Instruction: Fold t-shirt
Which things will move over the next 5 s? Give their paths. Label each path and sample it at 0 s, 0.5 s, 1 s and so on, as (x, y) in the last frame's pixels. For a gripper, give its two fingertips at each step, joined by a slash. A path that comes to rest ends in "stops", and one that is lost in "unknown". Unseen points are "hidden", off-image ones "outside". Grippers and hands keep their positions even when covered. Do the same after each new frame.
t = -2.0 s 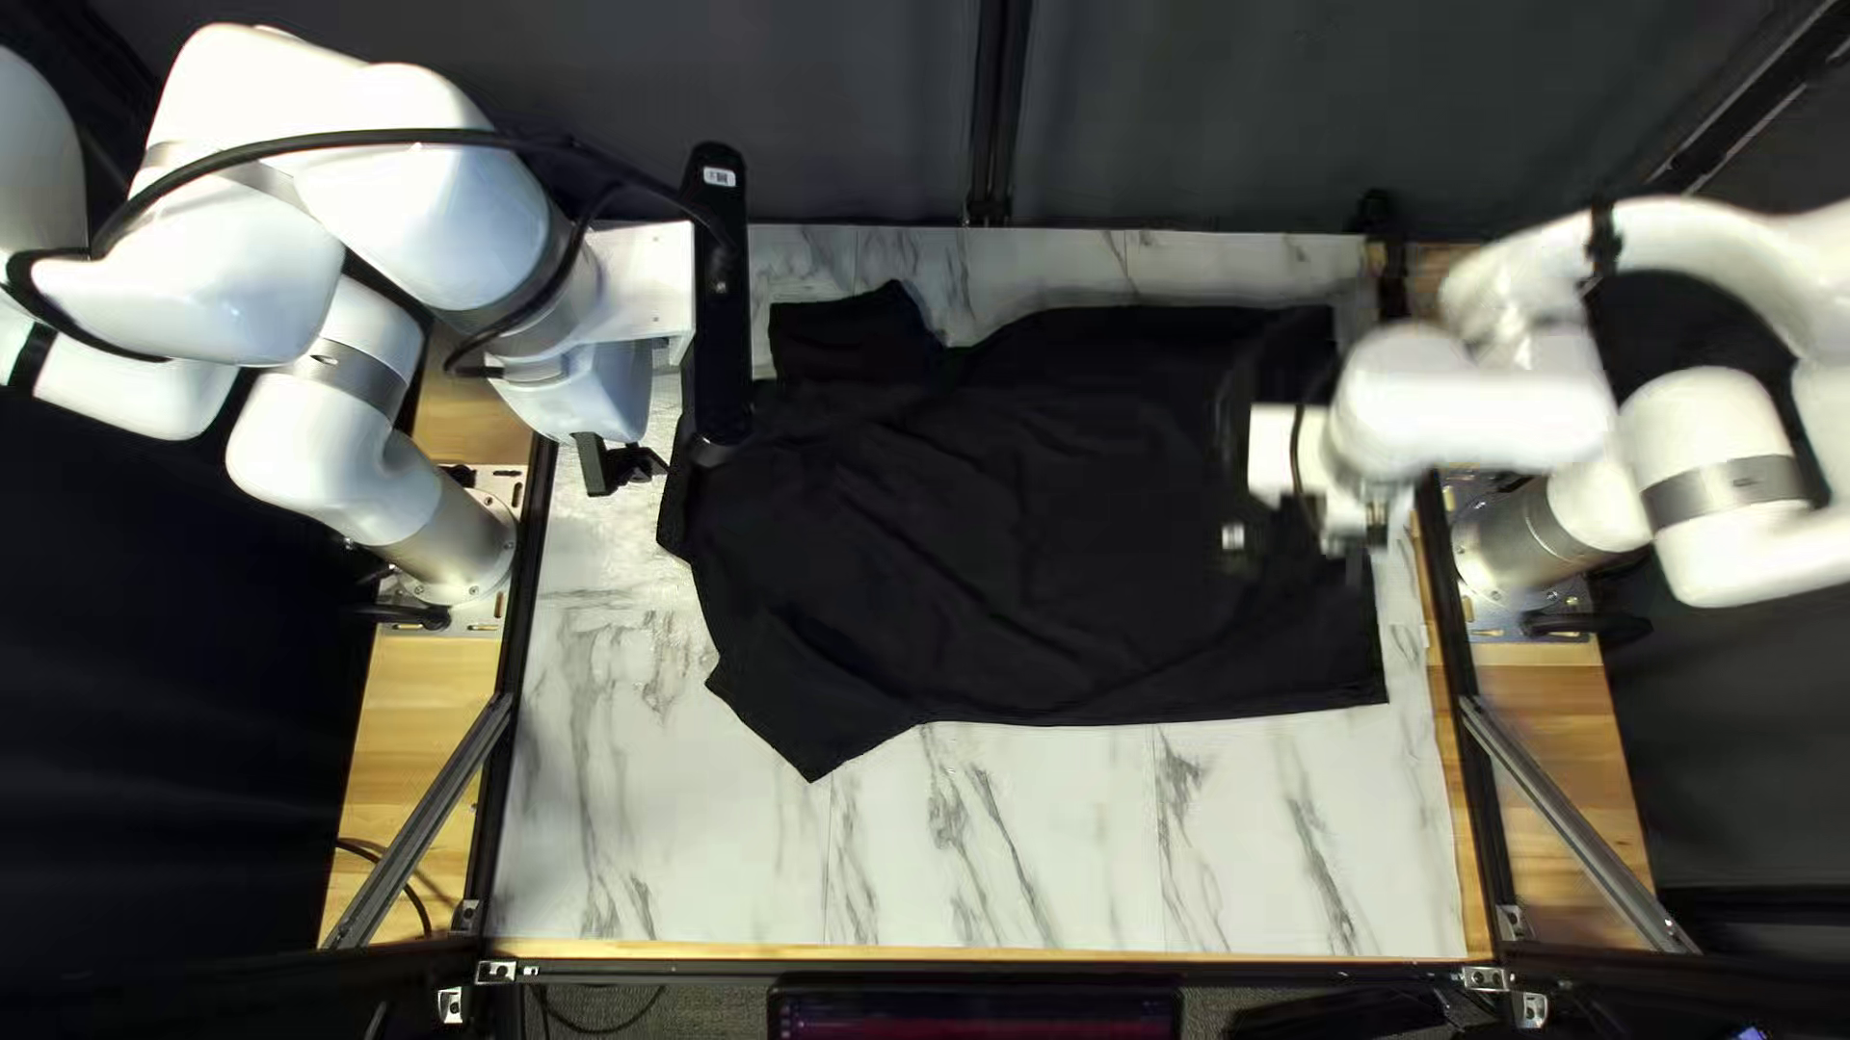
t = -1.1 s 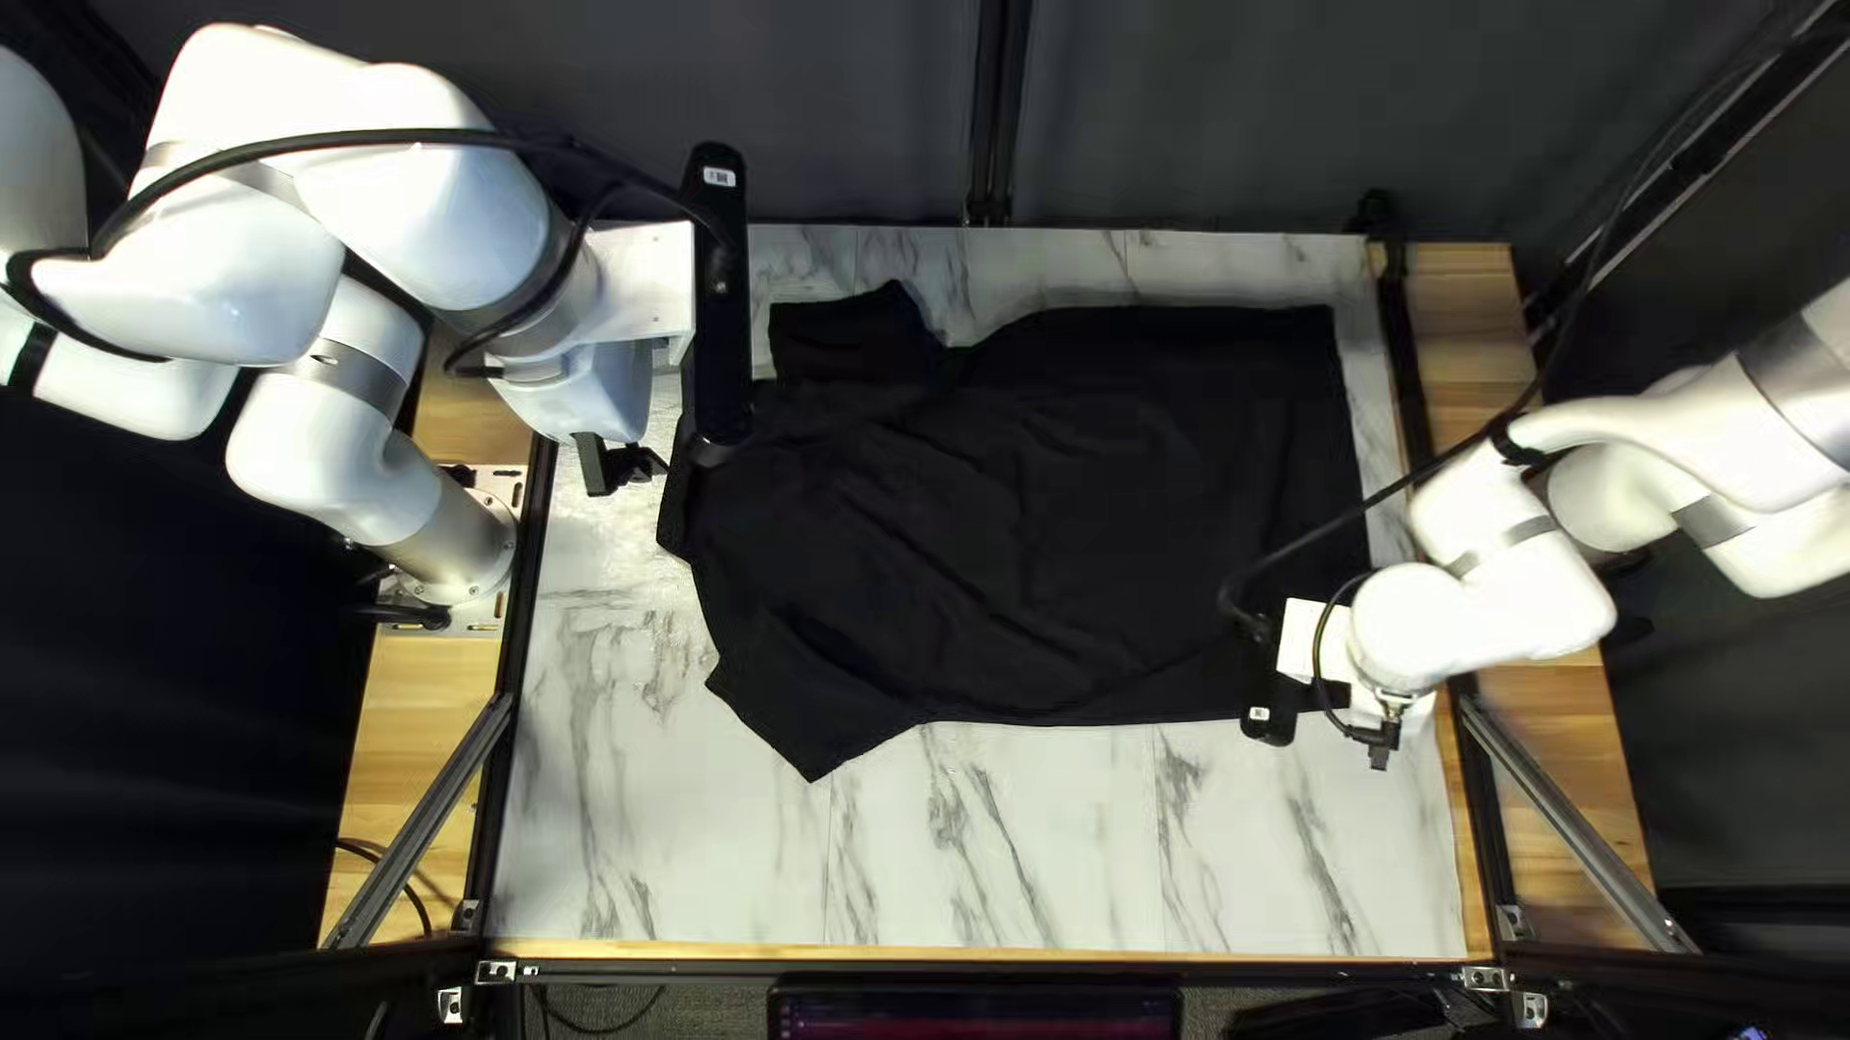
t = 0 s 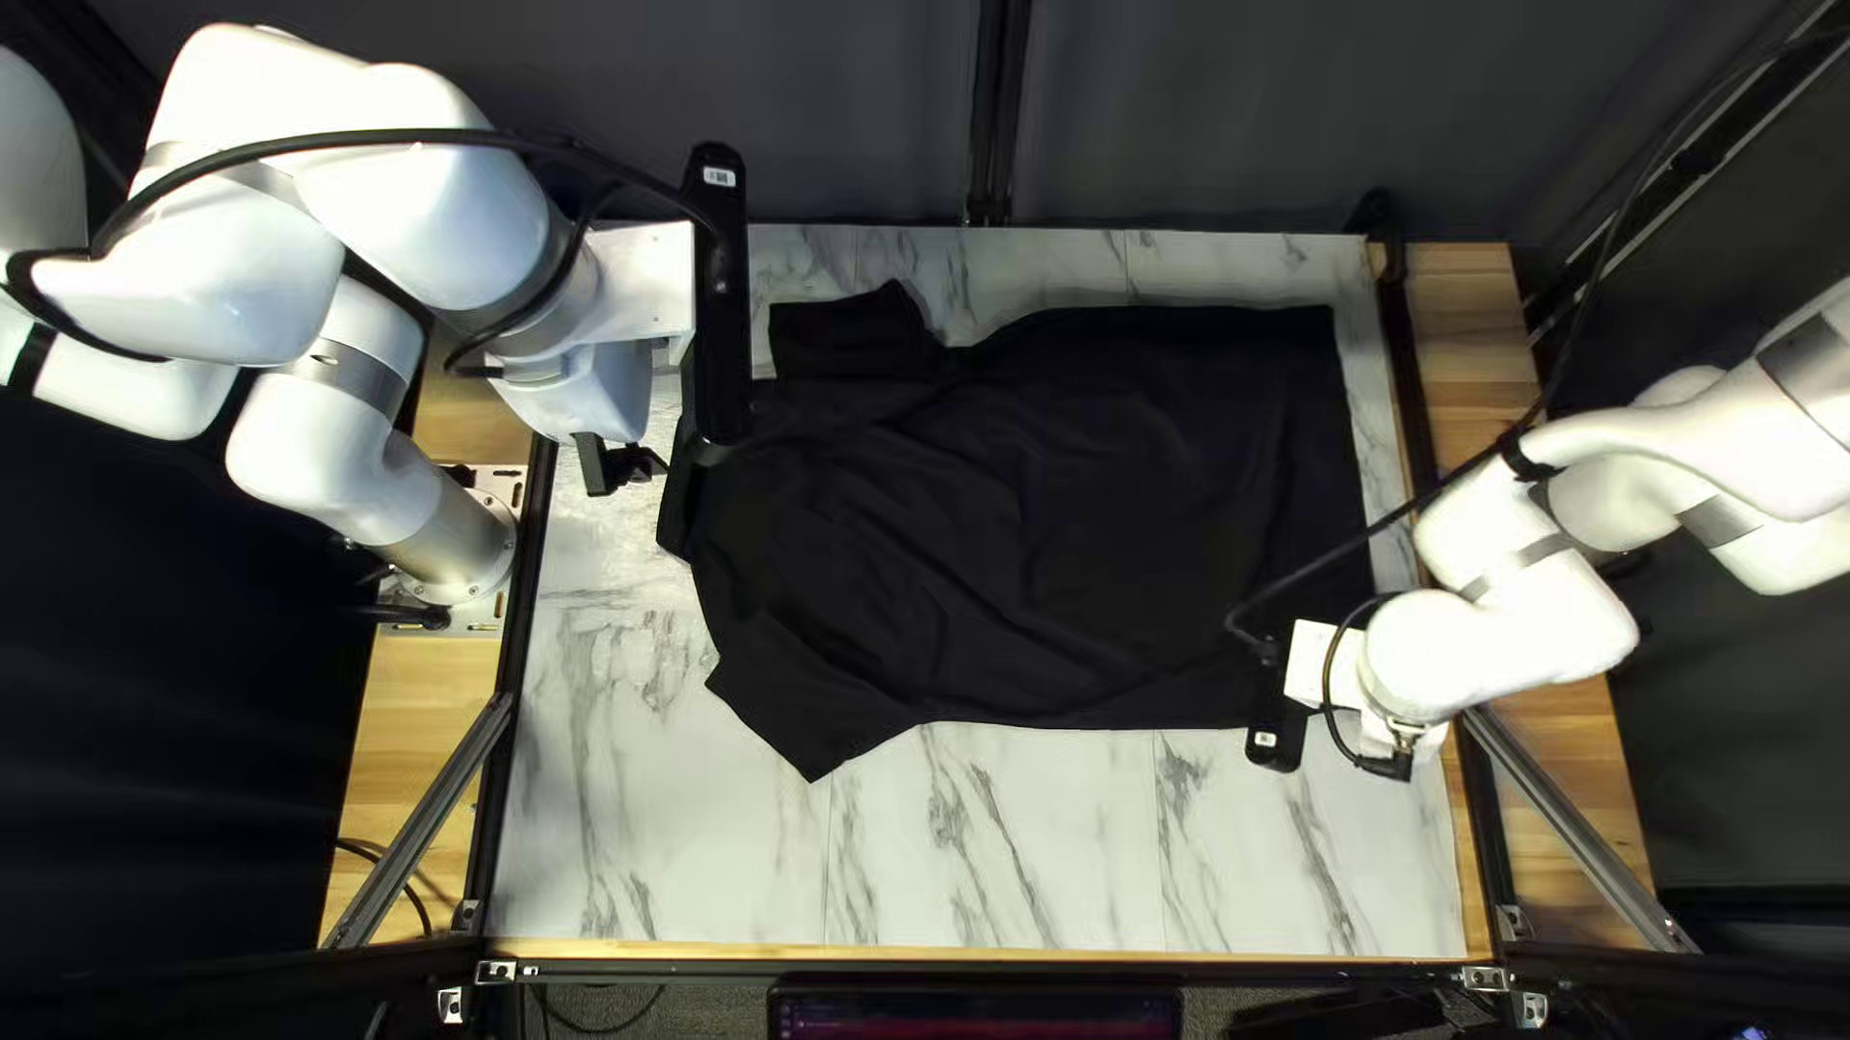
left gripper: (647, 468)/(653, 376) (647, 468)/(653, 376) (647, 468)/(653, 376) (647, 468)/(653, 376) (647, 468)/(653, 376) (649, 473)/(655, 381) (679, 588)/(692, 506) (708, 699)/(728, 626) (754, 711)/(778, 644) (775, 688)/(794, 631) (771, 693)/(780, 667)
right gripper: (1364, 725)/(1364, 714) (1373, 757)/(1373, 745) (1371, 755)/(1371, 741) (1374, 763)/(1374, 731) (1365, 769)/(1364, 705) (1367, 748)/(1364, 685) stops

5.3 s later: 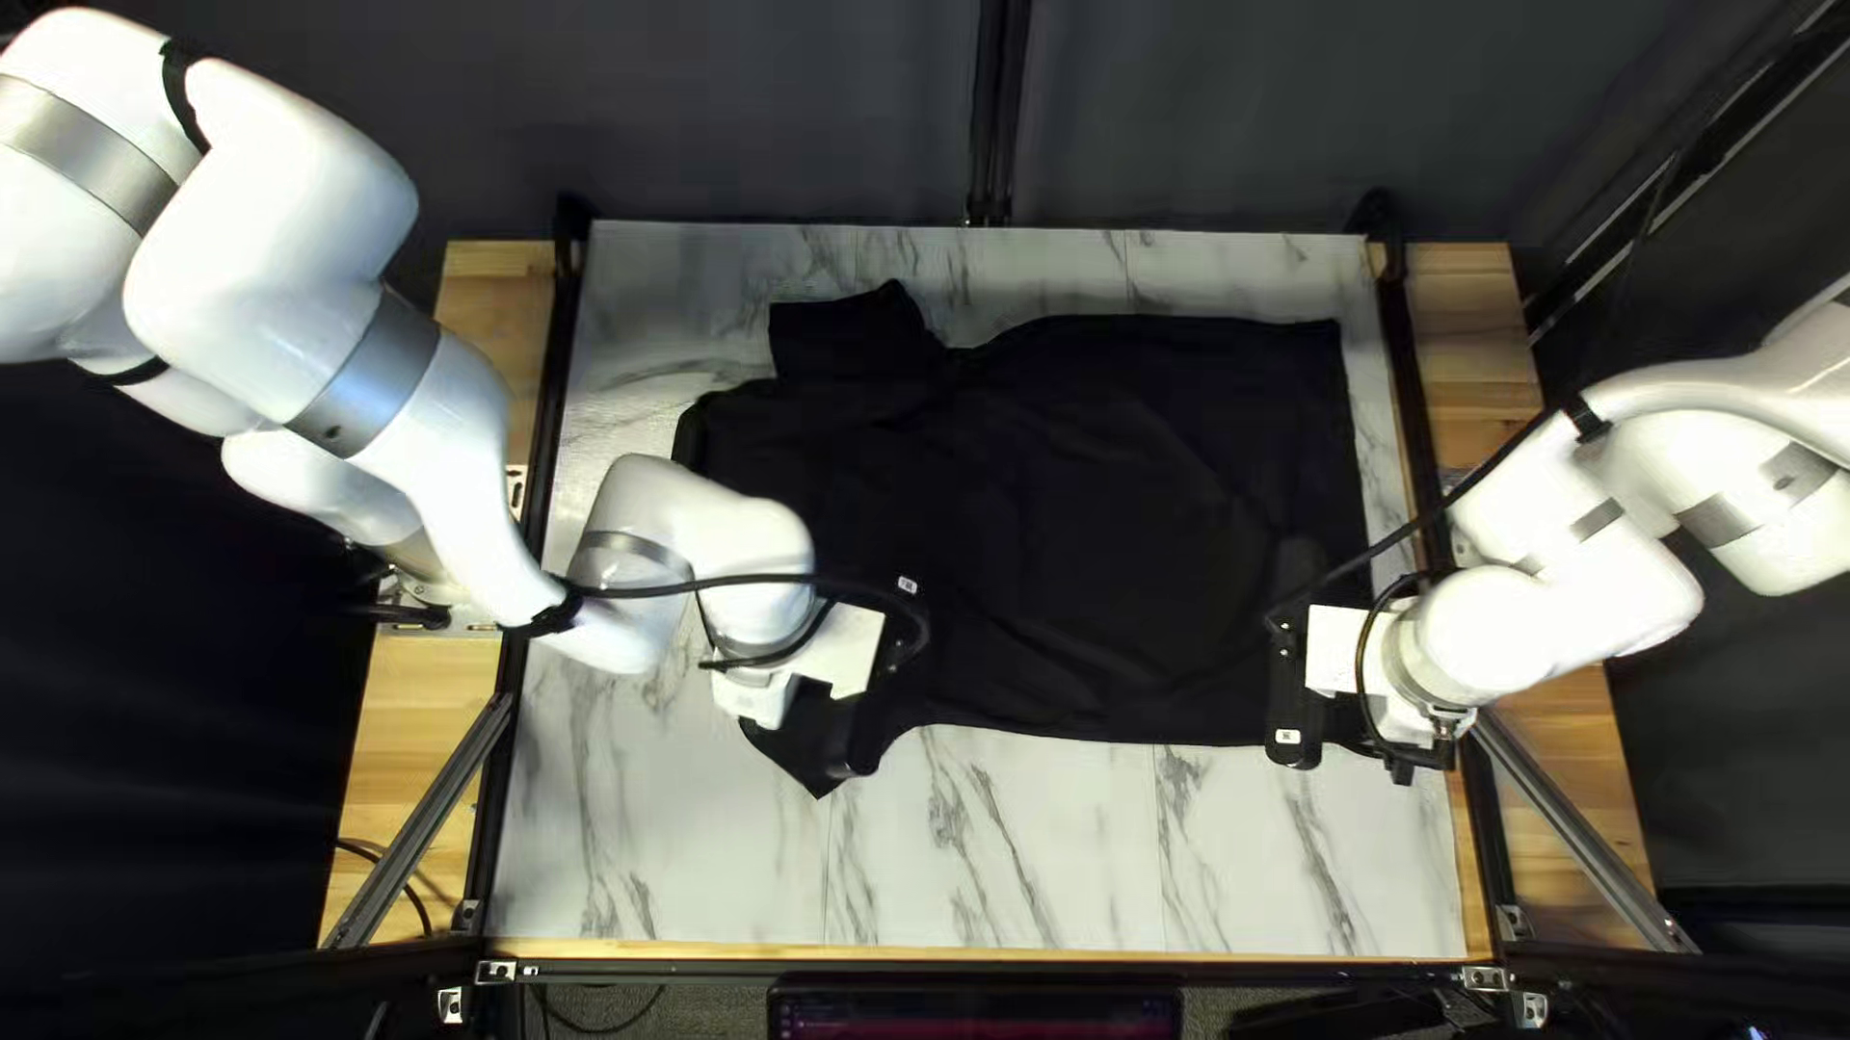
black t-shirt: (1023, 532) (1023, 532) (1023, 532) (1023, 532) (1023, 532) (1023, 522) (1022, 504) (1019, 487) (1017, 478) stops
left gripper: (769, 696)/(772, 688) (766, 696)/(769, 687) (768, 695)/(771, 686) (769, 693)/(772, 685) (769, 693)/(772, 685) (760, 690)/(762, 682) (751, 668)/(754, 659) (754, 620)/(757, 612) (759, 575)/(762, 566) (760, 544)/(763, 535) (760, 531)/(763, 522)
right gripper: (1367, 748)/(1364, 685) (1355, 766)/(1353, 703) (1347, 774)/(1348, 716) (1341, 770)/(1343, 724) (1338, 734)/(1338, 722) (1347, 724)/(1347, 713) (1355, 681)/(1355, 670) (1356, 619)/(1356, 608) (1350, 569)/(1350, 558) (1342, 541)/(1342, 529) (1338, 535)/(1338, 524)

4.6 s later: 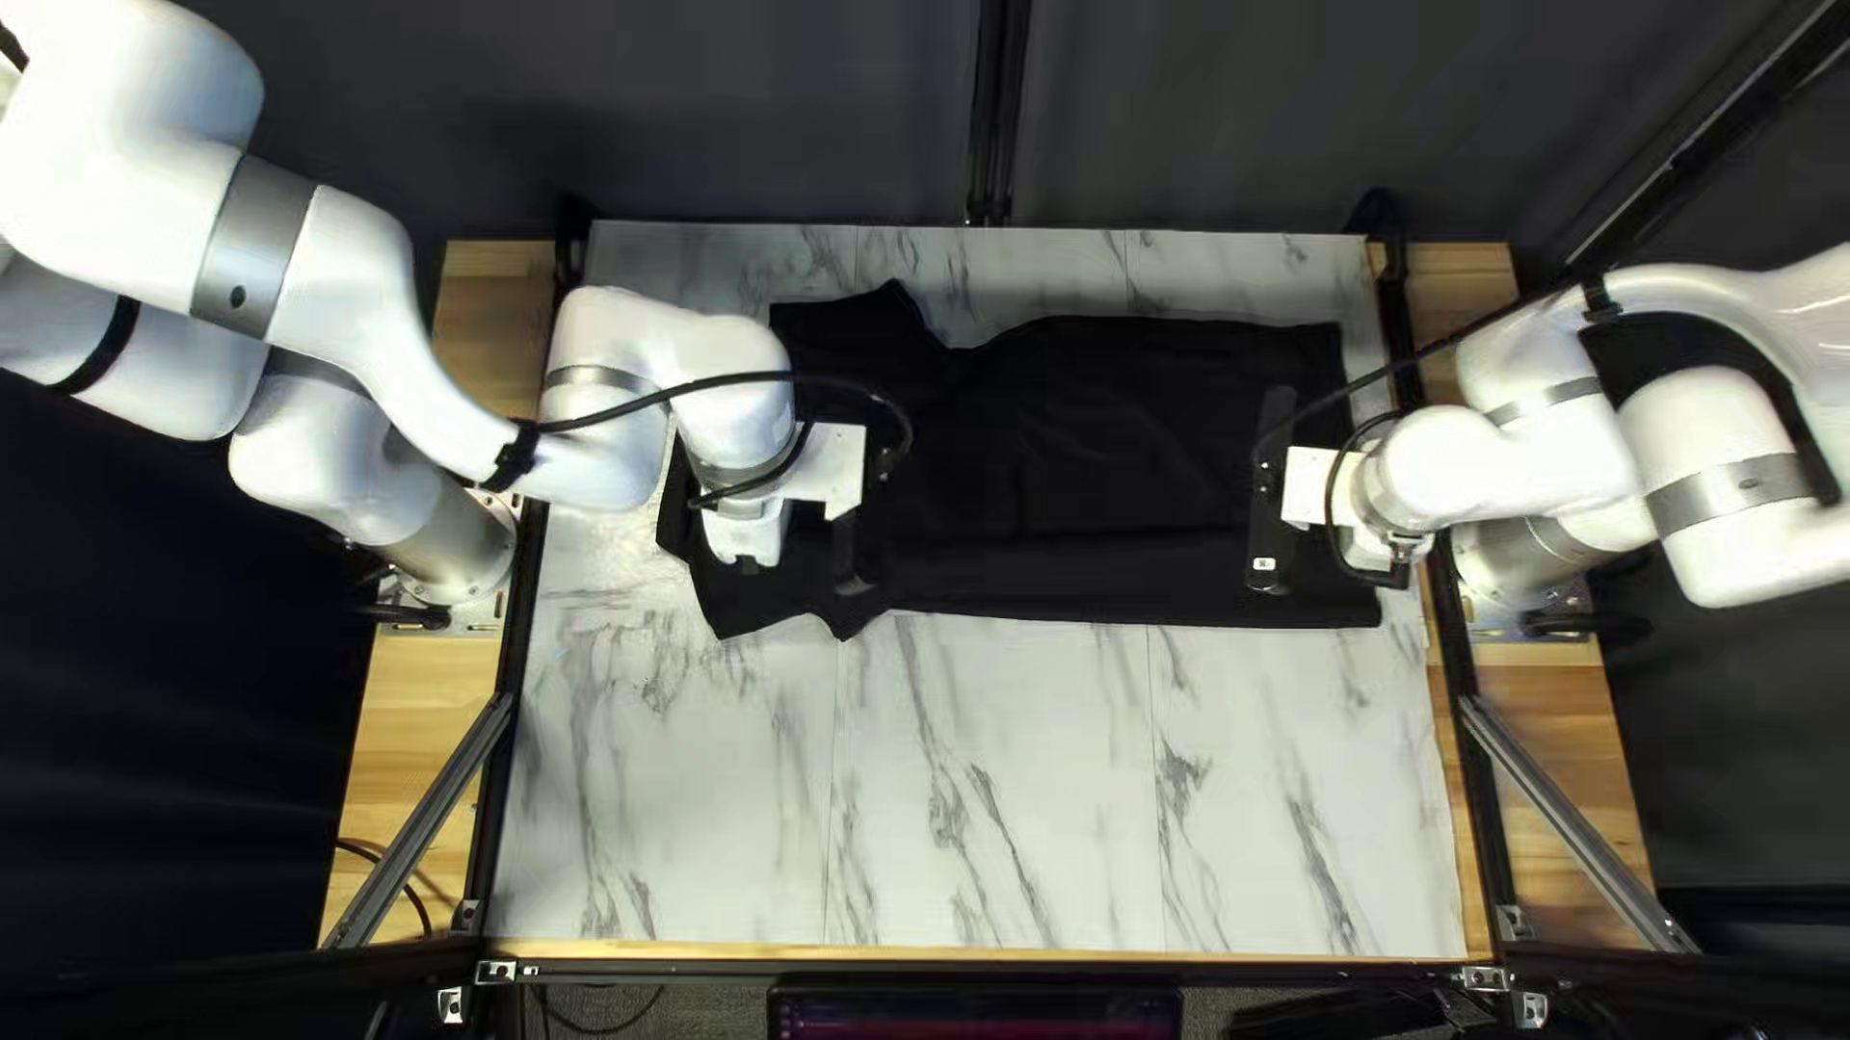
left gripper: (760, 540)/(763, 532) (760, 530)/(763, 521) (762, 524)/(765, 515) (763, 521)/(766, 512) (763, 520)/(766, 511) (774, 520)/(777, 503) (778, 542)/(778, 487) (778, 549)/(778, 482) (778, 549)/(778, 482) (778, 549)/(778, 482) (820, 549)/(820, 482)
right gripper: (1341, 537)/(1341, 526) (1337, 535)/(1337, 524) (1348, 537)/(1348, 525) (1346, 528)/(1346, 517) (1353, 521)/(1353, 510) (1358, 562)/(1358, 517) (1365, 580)/(1365, 516) (1395, 551)/(1389, 479) (1548, 461)/(1534, 365) (1639, 407)/(1621, 297) (1642, 404)/(1624, 295)

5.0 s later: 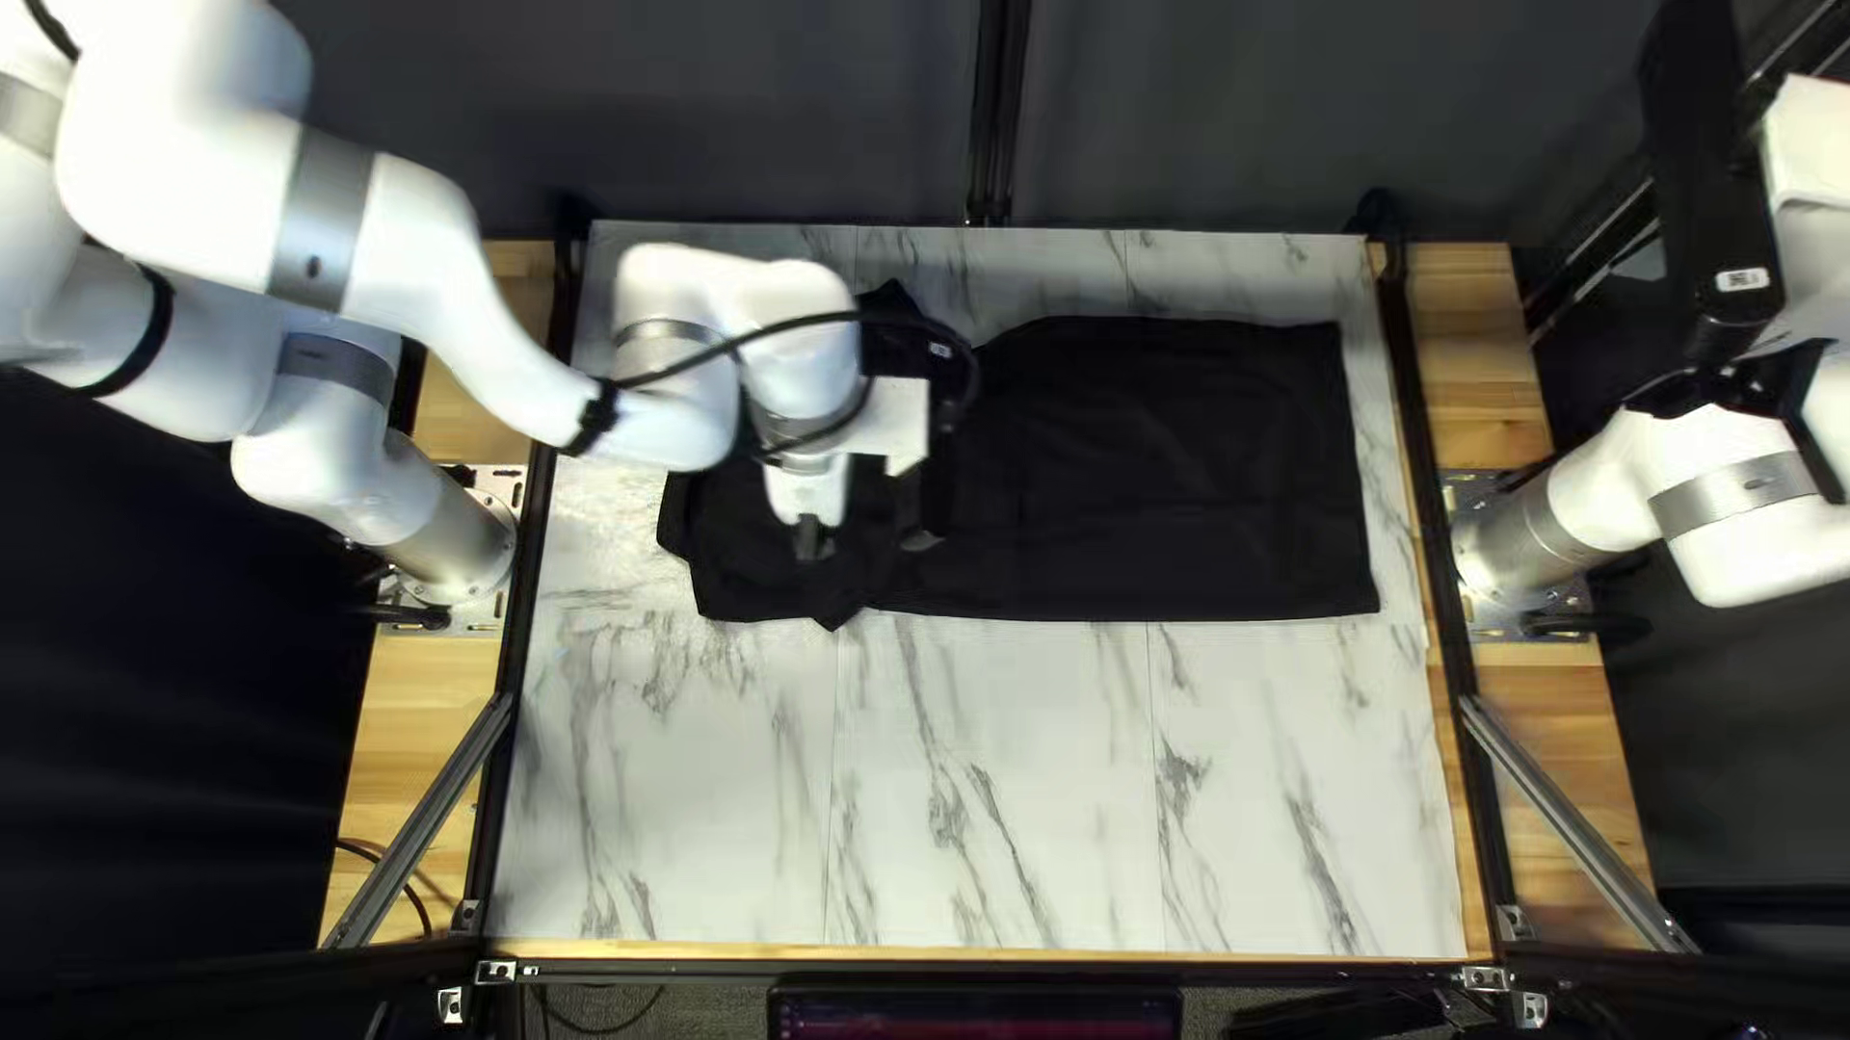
left gripper: (824, 549)/(824, 482) (896, 585)/(896, 519) (923, 579)/(919, 518) (933, 564)/(928, 526) (925, 534)/(923, 523) (924, 523)/(921, 511) (924, 536)/(922, 521) (936, 537)/(926, 482) (923, 545)/(911, 481) (831, 623)/(824, 557) (745, 664)/(744, 597)

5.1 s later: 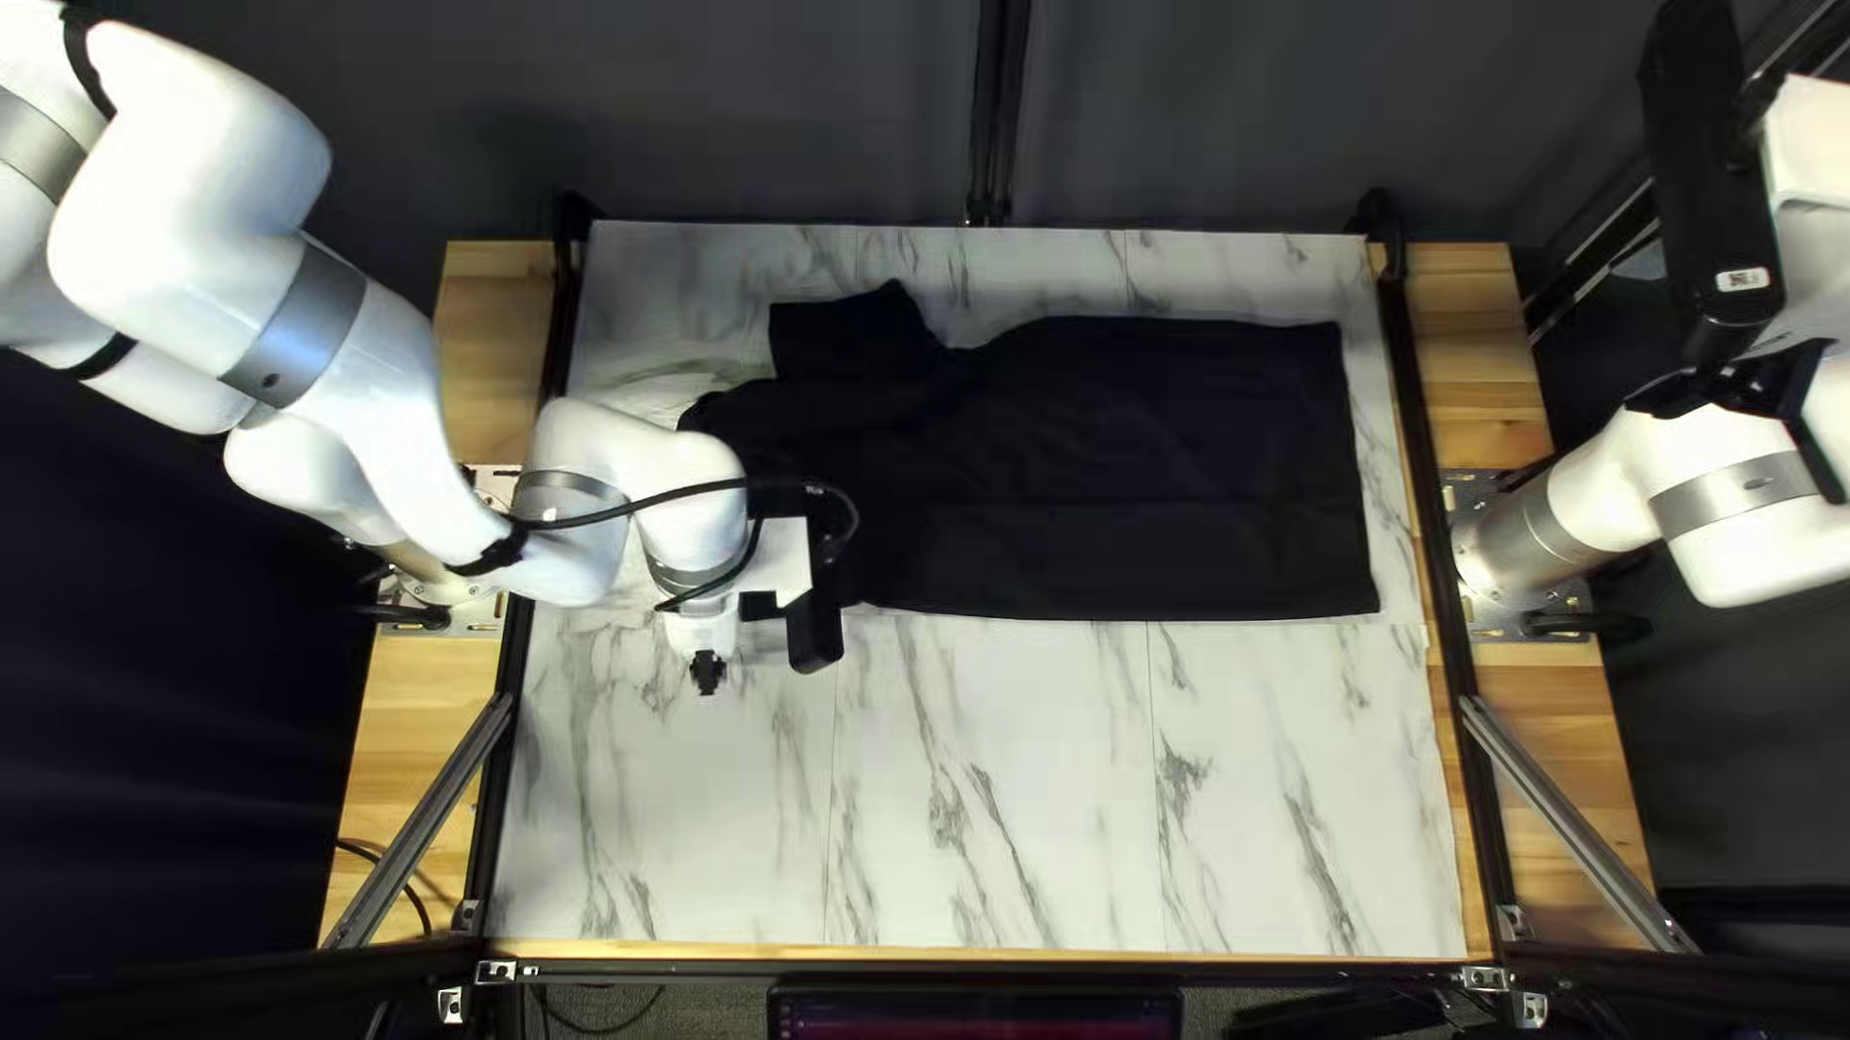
left gripper: (726, 670)/(726, 604) (734, 662)/(737, 604) (734, 612)/(734, 601) (704, 626)/(704, 615) (708, 636)/(708, 621) (753, 657)/(752, 610) (803, 688)/(797, 621) (825, 665)/(820, 627) (837, 608)/(834, 592) (855, 587)/(853, 576) (833, 624)/(827, 590)

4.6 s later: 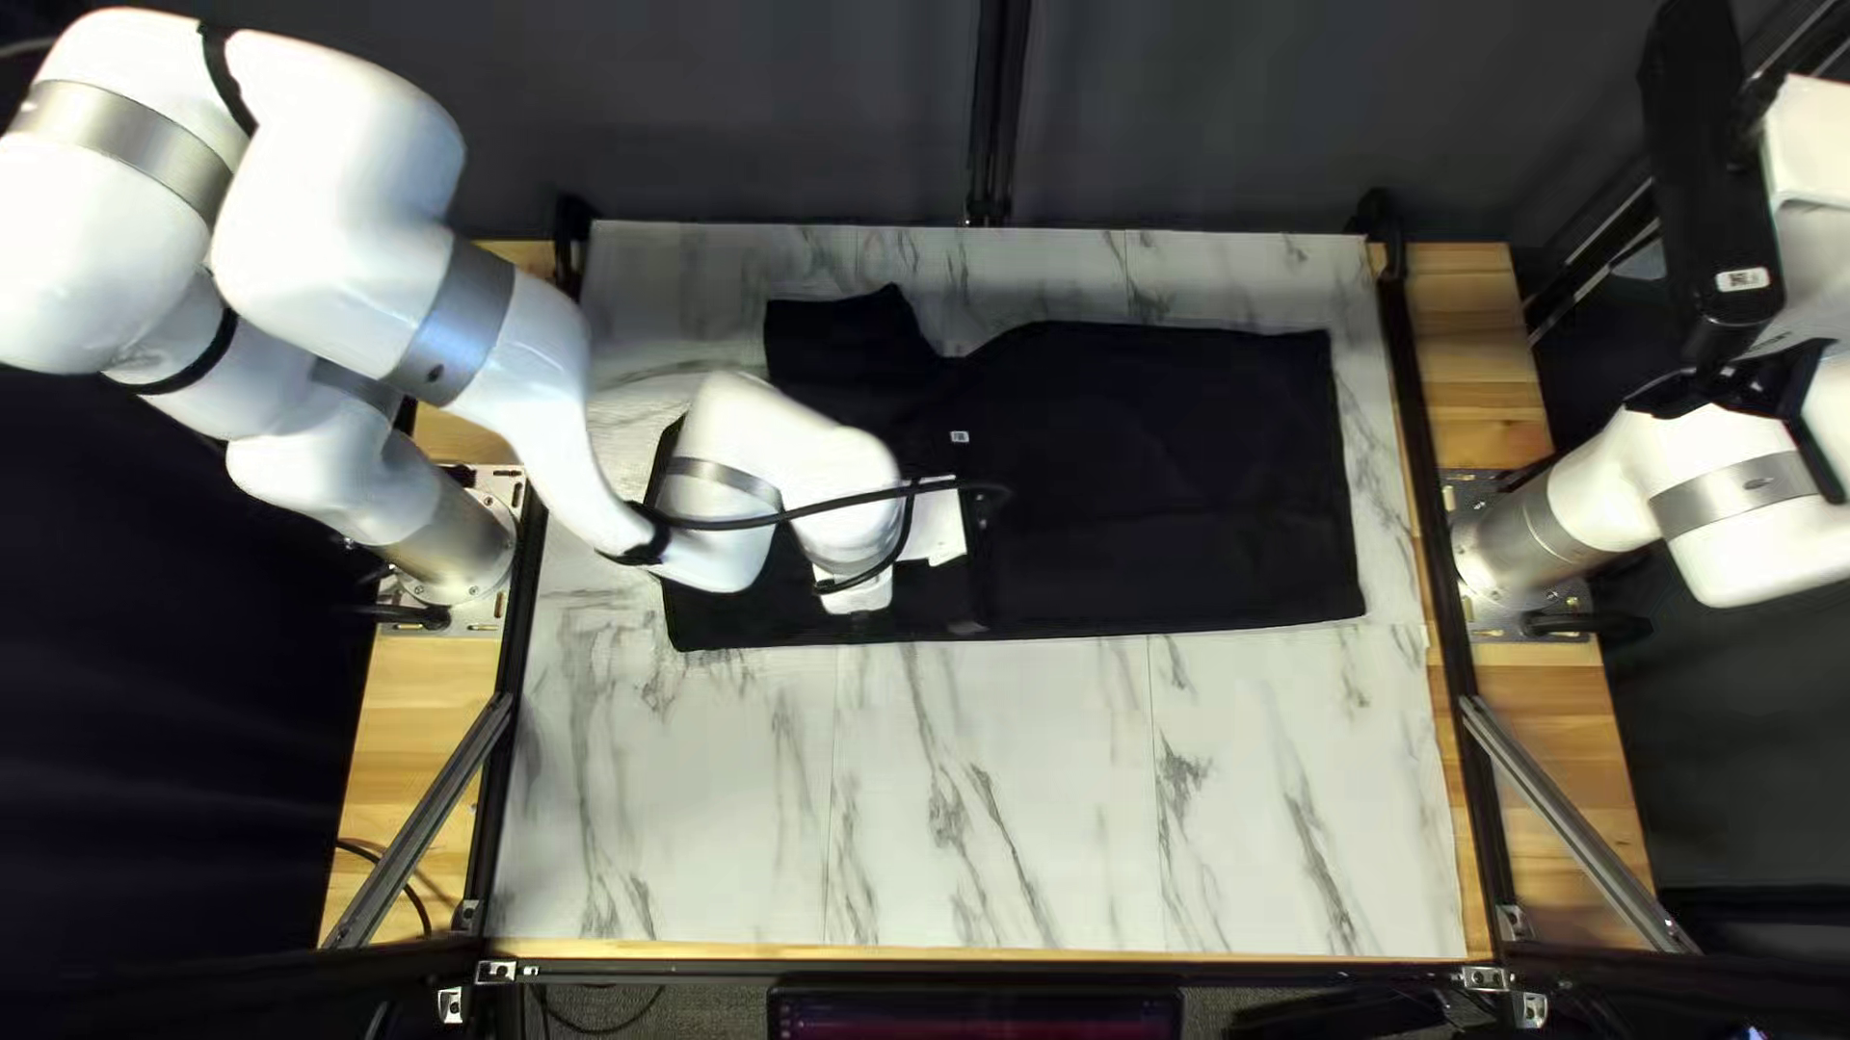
left gripper: (861, 586)/(859, 575) (822, 639)/(815, 597) (796, 658)/(789, 609) (791, 629)/(787, 607) (782, 626)/(779, 614) (775, 633)/(772, 621) (769, 649)/(763, 607) (770, 633)/(761, 569) (761, 528)/(756, 461) (763, 439)/(760, 376) (763, 414)/(761, 354)

